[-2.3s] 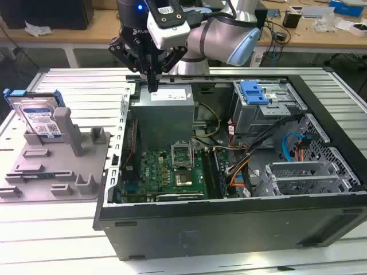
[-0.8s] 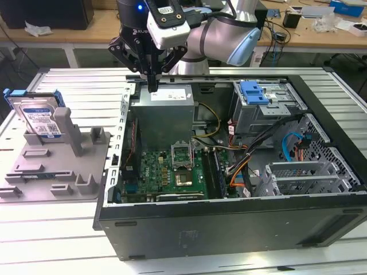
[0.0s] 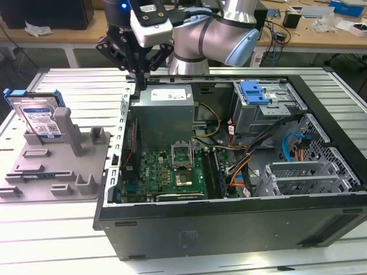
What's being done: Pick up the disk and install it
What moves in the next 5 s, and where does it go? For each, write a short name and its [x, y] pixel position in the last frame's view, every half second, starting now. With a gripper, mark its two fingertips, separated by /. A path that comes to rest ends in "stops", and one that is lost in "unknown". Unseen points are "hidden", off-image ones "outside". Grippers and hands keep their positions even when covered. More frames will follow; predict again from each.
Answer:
gripper: [142, 88]/[141, 88] [133, 86]/[133, 86] [124, 85]/[123, 85] [113, 84]/[112, 84] [104, 83]/[103, 83] [94, 82]/[94, 82] [85, 81]/[85, 81] [73, 80]/[73, 80] [63, 78]/[62, 78] [53, 77]/[53, 77] [42, 75]/[41, 75]

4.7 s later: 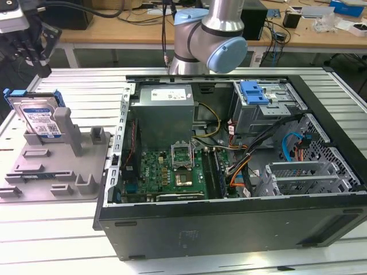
gripper: [47, 76]/[47, 76] [39, 75]/[38, 75] [35, 74]/[34, 74] [35, 74]/[34, 74] [35, 74]/[34, 74] [33, 74]/[33, 74] [31, 75]/[31, 75] [31, 75]/[31, 75] [30, 75]/[30, 75] [29, 75]/[29, 75] [27, 75]/[27, 75]

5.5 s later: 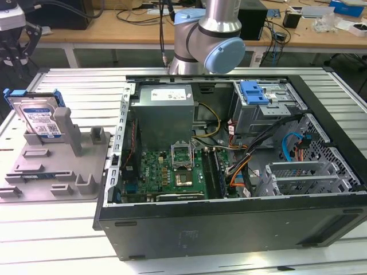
gripper: [26, 76]/[26, 76] [26, 76]/[25, 76] [25, 77]/[25, 77] [25, 78]/[25, 78] [25, 79]/[25, 79] [25, 80]/[24, 80] [25, 81]/[24, 81] [25, 81]/[24, 81] [25, 81]/[24, 82] [27, 78]/[19, 85] [27, 77]/[18, 86]

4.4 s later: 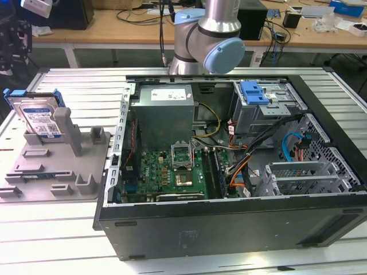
gripper: [28, 78]/[19, 85] [27, 78]/[18, 85] [27, 77]/[18, 86] [25, 77]/[17, 86] [24, 77]/[16, 85] [22, 77]/[14, 85] [22, 79]/[14, 88] [22, 80]/[15, 88] [21, 79]/[12, 89] [21, 80]/[13, 90] [23, 81]/[14, 92]

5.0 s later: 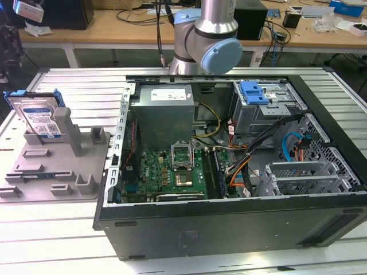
gripper: [23, 81]/[14, 92] [24, 83]/[15, 93] [25, 85]/[16, 95] [26, 86]/[17, 96] [26, 87]/[18, 97] [27, 88]/[19, 98] [27, 89]/[19, 100] [28, 91]/[20, 101] [28, 92]/[21, 103] [29, 94]/[22, 104] [30, 96]/[23, 106]

